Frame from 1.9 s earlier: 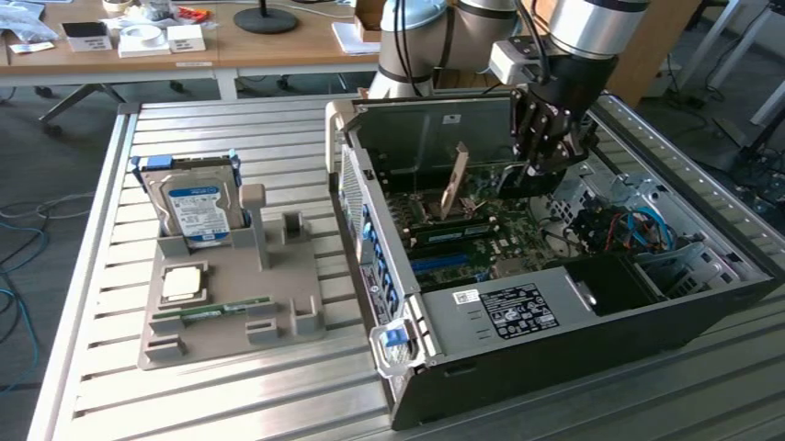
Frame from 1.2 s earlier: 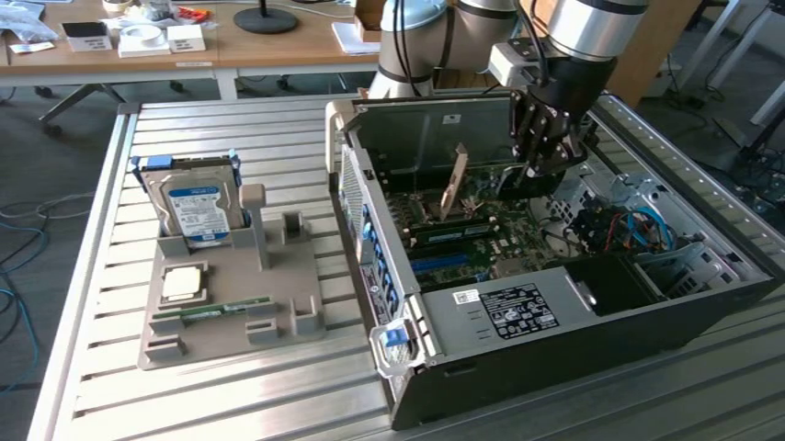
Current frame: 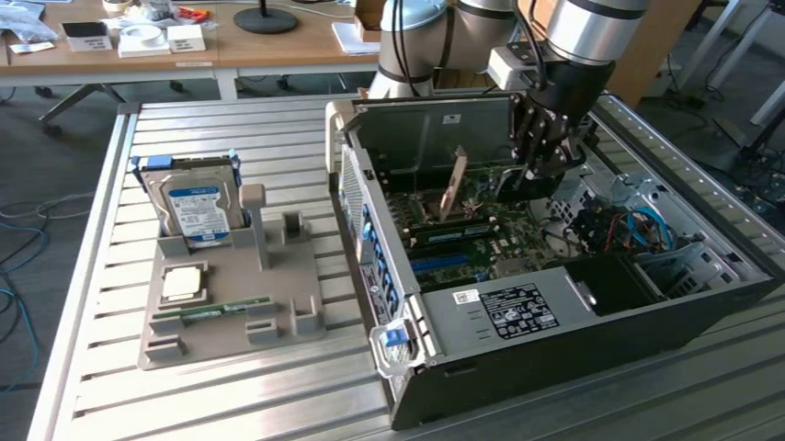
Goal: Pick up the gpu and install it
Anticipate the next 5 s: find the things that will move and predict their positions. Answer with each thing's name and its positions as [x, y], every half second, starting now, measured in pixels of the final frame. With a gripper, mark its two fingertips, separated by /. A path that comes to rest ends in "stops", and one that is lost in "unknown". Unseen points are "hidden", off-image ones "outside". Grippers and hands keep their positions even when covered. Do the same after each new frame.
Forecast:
graphics card: [500, 184] [500, 185] [499, 187] [499, 187] [497, 189] [495, 192] [493, 195] [490, 198] [488, 202] [484, 205] [483, 206]
gripper: [516, 177]/[521, 186] [515, 177]/[521, 186] [515, 178]/[521, 187] [515, 179]/[521, 188] [515, 181]/[521, 190] [511, 185]/[517, 194] [509, 187]/[514, 196] [507, 190]/[513, 199] [504, 192]/[510, 202] stops

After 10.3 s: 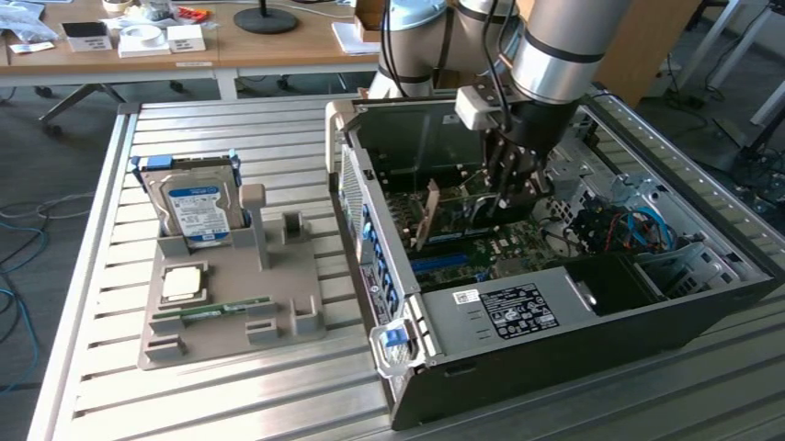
graphics card: [473, 213] [470, 215] [466, 218] [462, 222] [459, 224] [456, 226] [453, 227] [451, 228] [450, 230] [446, 233] [443, 235]
gripper: [490, 203]/[496, 213] [487, 206]/[493, 215] [483, 208]/[489, 217] [480, 211]/[485, 220] [476, 214]/[482, 223] [473, 216]/[478, 225] [471, 217]/[476, 226] [469, 217]/[474, 227] [467, 219]/[472, 228] [464, 221]/[469, 230] [461, 224]/[466, 233]

